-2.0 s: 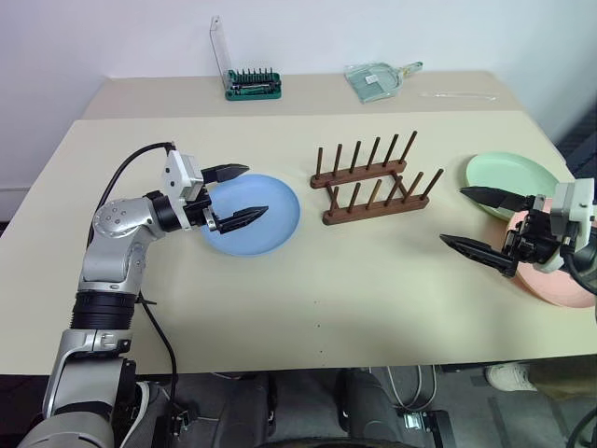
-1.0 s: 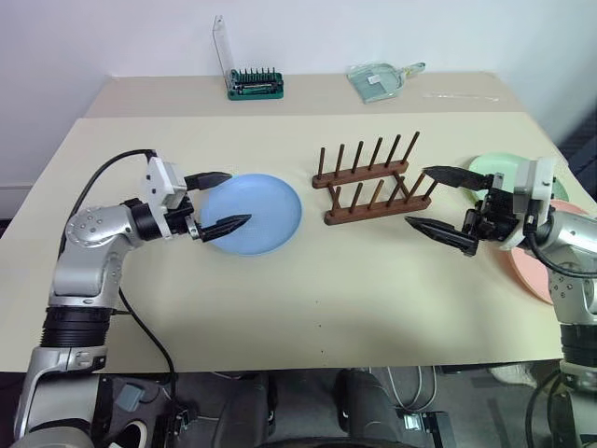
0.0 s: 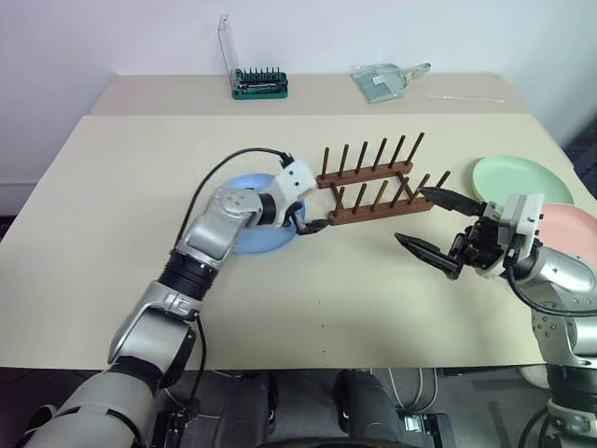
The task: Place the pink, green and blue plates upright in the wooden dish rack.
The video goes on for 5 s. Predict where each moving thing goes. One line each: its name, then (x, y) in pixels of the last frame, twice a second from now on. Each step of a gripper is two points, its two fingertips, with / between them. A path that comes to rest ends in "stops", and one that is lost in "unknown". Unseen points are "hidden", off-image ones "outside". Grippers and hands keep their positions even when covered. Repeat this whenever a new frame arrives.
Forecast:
wooden dish rack: (377, 186) (377, 186) (377, 182) (373, 169) (387, 192) (405, 216) (409, 227) (409, 224) stops
left gripper: (312, 189)/(329, 222) (326, 192)/(345, 222) (338, 215)/(346, 225) (339, 207)/(346, 214) (336, 223)/(342, 235) (346, 240)/(352, 254) (349, 245)/(354, 260) (347, 225)/(356, 268) (347, 226)/(350, 241) (343, 247)/(344, 251) (362, 257)/(363, 261)
right gripper: (419, 189)/(395, 234) (422, 188)/(395, 231) (423, 186)/(396, 230) (424, 185)/(396, 229) (462, 192)/(435, 238) (479, 223)/(453, 268) (492, 233)/(465, 276) (479, 225)/(453, 270) (453, 254)/(445, 270) (431, 269)/(431, 272) (419, 252)/(418, 256)

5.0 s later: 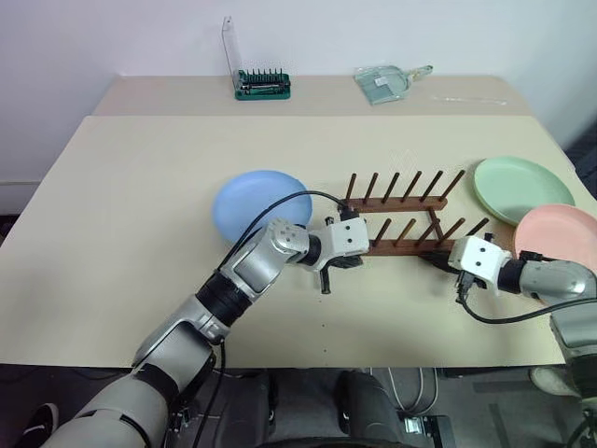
wooden dish rack: (409, 220) (405, 195) (396, 183) (396, 182) (399, 182) stops
pink plate: (563, 256) (563, 256) (563, 256) (563, 256) (563, 256) (563, 256) (563, 255) (561, 249) (567, 122) (508, 106) (481, 137)
left gripper: (362, 257)/(363, 261) (365, 223)/(366, 228) (359, 209)/(361, 214) (347, 202)/(352, 216) (330, 193)/(339, 222) (322, 188)/(332, 226) (322, 189)/(329, 233) (320, 189)/(328, 233) (321, 180)/(330, 224) (316, 171)/(327, 213) (310, 175)/(324, 217)
right gripper: (419, 252)/(418, 256) (412, 226)/(411, 230) (404, 214)/(403, 218) (435, 210)/(424, 221) (490, 206)/(461, 229) (533, 220)/(495, 247) (539, 255)/(508, 276) (531, 266)/(520, 273) (569, 137)/(564, 140) (544, 92)/(541, 94) (518, 112)/(514, 116)

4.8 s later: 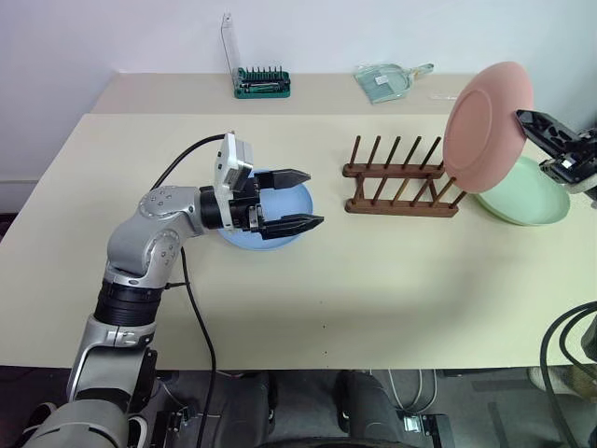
pink plate: (488, 128) (470, 150) (468, 148) (459, 147) (461, 147) (463, 147) (468, 149) stops
green plate: (519, 189) (519, 189) (516, 187) (506, 183) (522, 184) (556, 93) (521, 17) (468, 66) (445, 105) (431, 127) (428, 138)
right gripper: (520, 111)/(516, 112) (516, 114)/(512, 122) (558, 154)/(554, 158) (511, 190)/(488, 213) (501, 195)/(487, 211) outside (554, 0)/(550, 0) (513, 47)/(509, 47) (472, 92)/(468, 93) (456, 108)/(452, 110) (455, 107)/(452, 109)

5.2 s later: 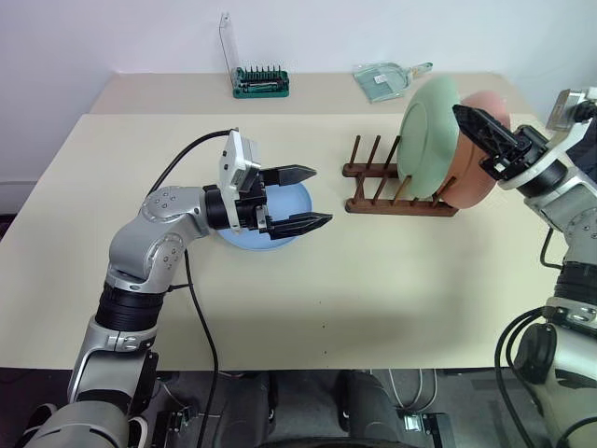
blue plate: (262, 210) (262, 210) (262, 210) (258, 210) (258, 210) (258, 210) (255, 193) (255, 33) (312, 39) (329, 38) (334, 33)
left gripper: (316, 173)/(333, 217) (315, 172)/(332, 216) (313, 165)/(330, 208) (211, 161)/(237, 185) (201, 193)/(213, 194) (233, 205)/(245, 200) (214, 189)/(217, 186) (207, 61)/(203, 55) (252, 62)/(250, 55) (264, 66)/(270, 57) (267, 69)/(292, 54)
right gripper: (456, 105)/(452, 107) (453, 121)/(426, 142) (469, 91)/(442, 113) (415, 133)/(408, 181) (392, 145)/(385, 191) (391, 148)/(381, 193) (392, 147)/(380, 192) (299, 78)/(279, 161) (302, 88)/(297, 139) (304, 107)/(305, 125) (321, 93)/(324, 102)

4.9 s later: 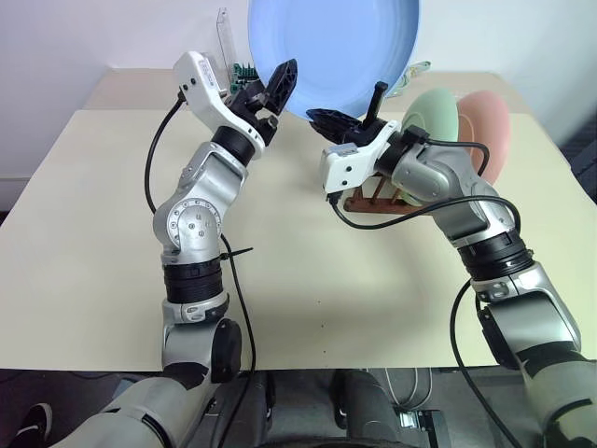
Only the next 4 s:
blue plate: (334, 33) hidden (372, 28) (383, 74) (386, 105) (378, 135) (377, 142) (381, 143) (382, 144)
left gripper: (272, 75)/(296, 60) (244, 44)/(276, 31) (237, 94)/(266, 116) (231, 122)/(258, 156) (229, 123)/(257, 158) (230, 125)/(257, 158) (230, 130)/(257, 165) (228, 174)/(249, 213) (229, 200)/(246, 242)
right gripper: (306, 112)/(310, 122) (381, 19)/(382, 20) (397, 0)/(394, 0) (401, 33)/(397, 34) (402, 64)/(398, 65) (398, 61)/(401, 84) (422, 59)/(422, 88) (436, 146)/(433, 187) (450, 203)/(445, 253)

